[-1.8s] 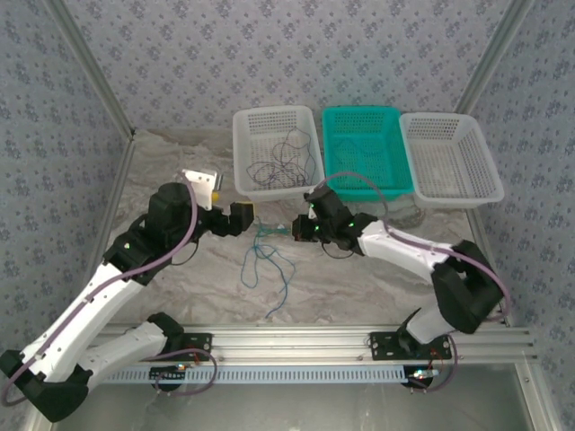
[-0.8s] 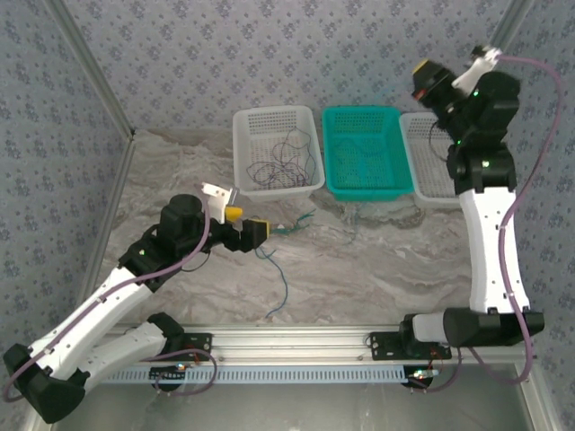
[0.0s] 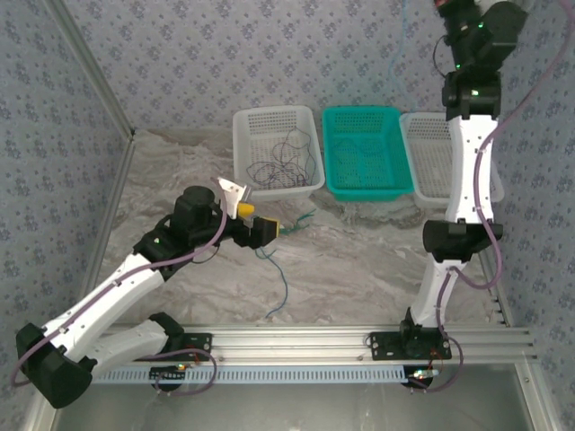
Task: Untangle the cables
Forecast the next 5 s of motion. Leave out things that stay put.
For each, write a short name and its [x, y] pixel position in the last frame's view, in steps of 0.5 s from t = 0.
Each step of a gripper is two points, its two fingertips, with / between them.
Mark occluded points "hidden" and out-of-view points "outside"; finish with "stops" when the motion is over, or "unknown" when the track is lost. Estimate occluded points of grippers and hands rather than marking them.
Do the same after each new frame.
blue cable: [399, 58] [379, 116] [364, 160] stops
blue cable: [276, 278] [276, 278] [276, 278] [278, 279] [287, 280] [301, 273] [361, 168] [365, 169] stops
green cable: [272, 233] [272, 233] [272, 233] [272, 233] [272, 233] [272, 233] [272, 233] [272, 233] [272, 233] [275, 230] [285, 231]
green cable: [285, 227] [285, 227] [285, 227] [285, 227] [285, 227] [285, 227] [285, 227] [285, 227] [285, 227] [287, 226] [299, 231]
robot's left gripper: [254, 210]/[278, 223] [253, 207]/[278, 220] [231, 206]/[260, 216] [196, 221]/[230, 222] [197, 227]/[231, 229] [212, 227]/[243, 231] [251, 226]/[272, 241] [226, 229]/[256, 229] [239, 227]/[259, 216] [259, 221]/[259, 221] [277, 209]/[278, 209]
robot's right gripper: outside [360, 132]/[362, 134] [360, 112]/[384, 121] [279, 257]/[304, 253] [290, 286]/[301, 283] [314, 271]/[314, 271] [380, 163]/[380, 163] [363, 145]/[381, 152] [319, 206]/[338, 206] [320, 218]/[340, 217] [302, 210]/[326, 202]

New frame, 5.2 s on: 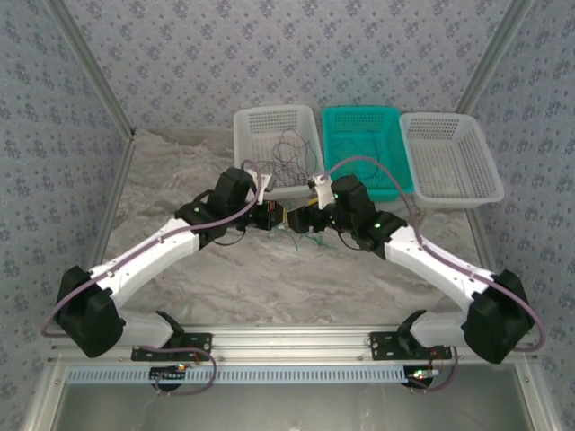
green cable: [289, 232] [280, 231] [272, 234] [273, 236] [275, 233] [279, 229] [409, 176] [447, 162] stops
green cable: [305, 234] [305, 241] [314, 256] [338, 268] [338, 268] [338, 268] [338, 268] [338, 268] [338, 268] [338, 269] [363, 244]
robot's left gripper: [283, 213]/[283, 213] [273, 213]/[274, 213] [262, 224]/[262, 224] [263, 216]/[263, 217] [262, 214]/[263, 214] [264, 213]/[265, 213] [267, 220]/[277, 231] [267, 222]/[281, 243] [262, 209]/[282, 231] [267, 210]/[286, 231] [270, 209]/[288, 232]
robot's right gripper: [289, 214]/[309, 205] [290, 220]/[291, 220] [293, 232]/[293, 232] [291, 254]/[302, 248] [287, 239]/[299, 233] [282, 233]/[282, 232] [403, 159]/[403, 160] [436, 145]/[449, 158] [371, 188]/[388, 197] [333, 264]/[350, 269] [346, 257]/[346, 257]

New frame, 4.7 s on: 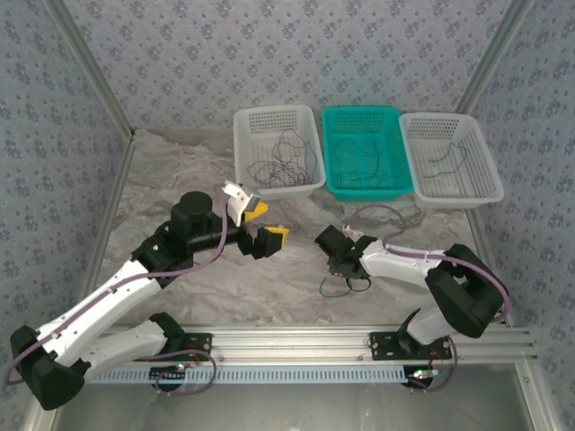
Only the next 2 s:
green cable: [339, 269] [380, 227] [421, 184] [438, 167] [438, 167]
robot's left gripper: [268, 209]/[287, 231] [272, 210]/[290, 234] [269, 213]/[289, 234] [253, 208]/[279, 224] [182, 211]/[218, 212]
robot's right gripper: [341, 264]/[349, 266] [355, 233]/[355, 233] [450, 154]/[450, 154] [444, 128]/[473, 146] [405, 187]/[439, 199]

